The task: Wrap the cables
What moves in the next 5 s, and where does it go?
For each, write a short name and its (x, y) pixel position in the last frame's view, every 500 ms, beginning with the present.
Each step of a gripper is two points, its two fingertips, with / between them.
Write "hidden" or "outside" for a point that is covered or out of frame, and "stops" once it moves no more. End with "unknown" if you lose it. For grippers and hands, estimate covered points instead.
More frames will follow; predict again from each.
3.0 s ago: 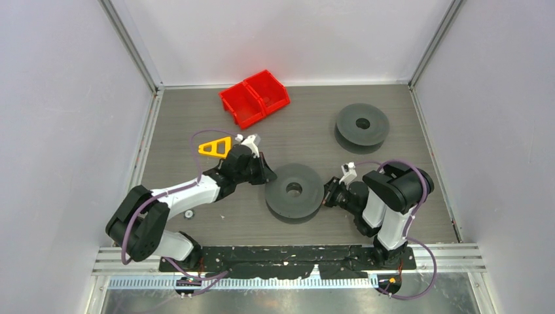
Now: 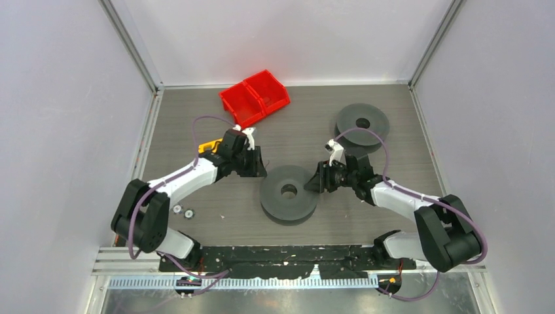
dark grey spool: (290, 194) (290, 187) (294, 181) (294, 181) (302, 177) (316, 173) (324, 172) stops
dark grey spool: (362, 128) (362, 128) (362, 128) (362, 128) (359, 120) (357, 114) (349, 98) (300, 112) (272, 153) (266, 167) (269, 168)
robot's left gripper: (260, 173)/(266, 173) (247, 143)/(254, 143) (238, 155)/(245, 155) (234, 175)/(240, 177) (265, 195)/(269, 195) (290, 162)/(294, 162) (284, 156)/(288, 155) (233, 137)/(244, 139) (229, 159)/(241, 160) (230, 159)/(243, 159) (236, 155)/(249, 156)
robot's right gripper: (306, 186)/(313, 184) (309, 175)/(312, 175) (324, 151)/(342, 156) (355, 133)/(369, 147) (362, 129)/(368, 140) (363, 116)/(364, 117) (356, 101)/(357, 102) (305, 118)/(305, 118) (269, 161)/(270, 160) (254, 157)/(263, 153) (279, 84)/(288, 80)

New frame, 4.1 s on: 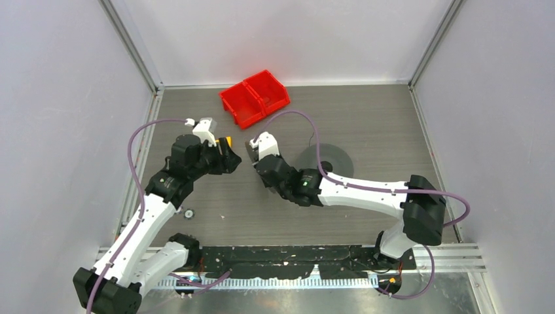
dark grey spool: (265, 165) (266, 168) (270, 167) (264, 169) (254, 170) (255, 168) (251, 171) (250, 172) (253, 170) stops
thin red cable: hidden hidden hidden hidden hidden hidden hidden hidden (285, 56) (282, 68) (276, 92)
robot's left gripper: (228, 158)/(240, 158) (233, 157)/(246, 158) (241, 152)/(256, 155) (248, 156)/(258, 157) (245, 160)/(246, 160) (245, 158)/(246, 158) (239, 162)/(240, 162) (237, 163)/(238, 163) (245, 156)/(246, 156) (245, 146)/(258, 147) (252, 134)/(264, 143)
robot's right gripper: (264, 166)/(267, 164) (256, 147)/(265, 142) (272, 75)/(283, 72) (262, 94)/(273, 94) (258, 88)/(267, 91) (259, 90)/(265, 93) (256, 90)/(262, 94) (259, 92)/(259, 92) (270, 62)/(270, 63) (287, 33)/(287, 33) (278, 65)/(278, 64)

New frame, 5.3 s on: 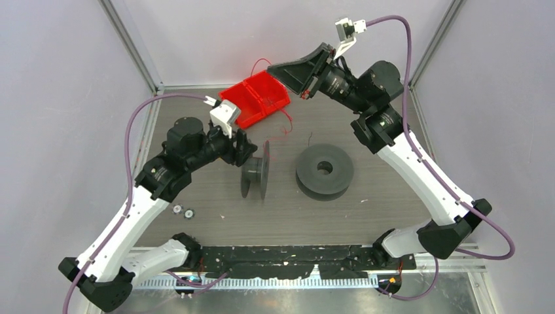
dark grey spool: (255, 171) (254, 173) (254, 175) (254, 178) (253, 182) (252, 188) (250, 195) (250, 199) stops
thin red cable: (272, 104) (266, 107) (264, 121) (263, 124) (268, 129) (269, 144) (261, 162) (256, 170) (254, 169) (257, 173) (259, 178)
robot's left gripper: (244, 136)/(257, 146) (251, 153)/(262, 165) (246, 151)/(259, 162) (264, 166)/(265, 167) (247, 161)/(247, 161) (240, 166)/(240, 166) (240, 168)/(241, 168) (241, 167)/(241, 167) (238, 163)/(239, 163) (246, 168)/(247, 168) (248, 170)/(249, 170)
robot's right gripper: (269, 68)/(269, 67) (261, 70)/(261, 70) (259, 71)/(259, 70) (255, 74)/(255, 74) (280, 77)/(280, 77) (276, 112)/(276, 112) (274, 124)/(280, 122) (279, 147)/(289, 137) (260, 171)/(266, 153) (256, 167)/(255, 145) (251, 169)/(249, 159)

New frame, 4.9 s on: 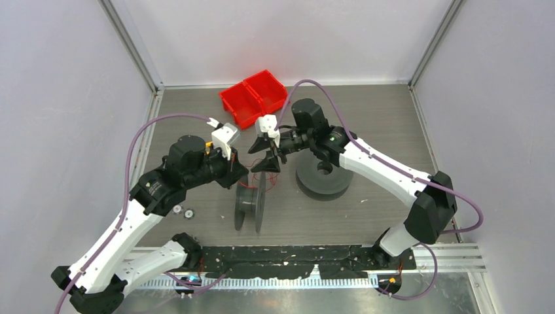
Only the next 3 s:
dark grey spool: (250, 201) (250, 202) (250, 202) (249, 206) (248, 210) (249, 201) (249, 185)
thin red cable: (259, 178) (260, 179) (261, 180) (264, 175) (270, 167) (273, 165) (275, 165)
robot's left gripper: (248, 170)/(249, 170) (237, 167)/(247, 173) (227, 174)/(241, 182) (224, 175)/(241, 184) (228, 188)/(242, 194) (233, 200)/(236, 201) (241, 165)/(241, 166)
robot's right gripper: (252, 170)/(249, 153) (249, 167)/(249, 166) (249, 173)/(249, 172) (252, 174)/(251, 173) (265, 150)/(265, 149) (267, 141)/(267, 141) (267, 140)/(267, 140)

